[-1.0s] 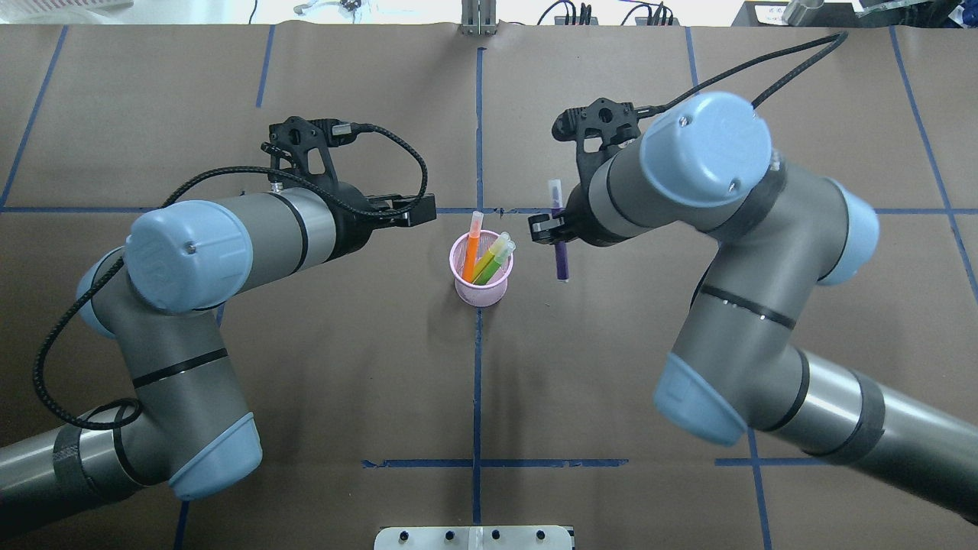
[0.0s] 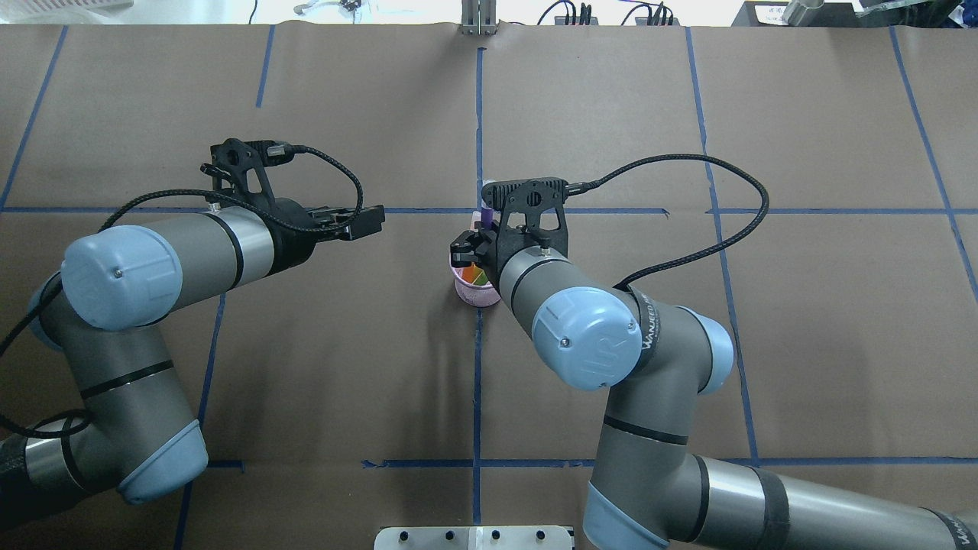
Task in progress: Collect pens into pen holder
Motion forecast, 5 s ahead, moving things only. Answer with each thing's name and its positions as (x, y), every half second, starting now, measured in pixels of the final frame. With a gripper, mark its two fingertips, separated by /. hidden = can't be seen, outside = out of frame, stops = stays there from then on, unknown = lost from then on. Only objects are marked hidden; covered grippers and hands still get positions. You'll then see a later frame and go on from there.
robot's left gripper: (332, 213)/(382, 212) (330, 215)/(379, 214) (329, 215)/(379, 214) (312, 203)/(361, 201) (218, 172)/(266, 180) (77, 133)/(129, 155) outside outside outside outside outside
robot's right gripper: (480, 229)/(493, 227) (473, 238)/(485, 237) (460, 239)/(499, 235) (492, 218)/(548, 214) (604, 181)/(661, 183) (758, 167)/(813, 167) (918, 183)/(973, 181) outside outside outside outside

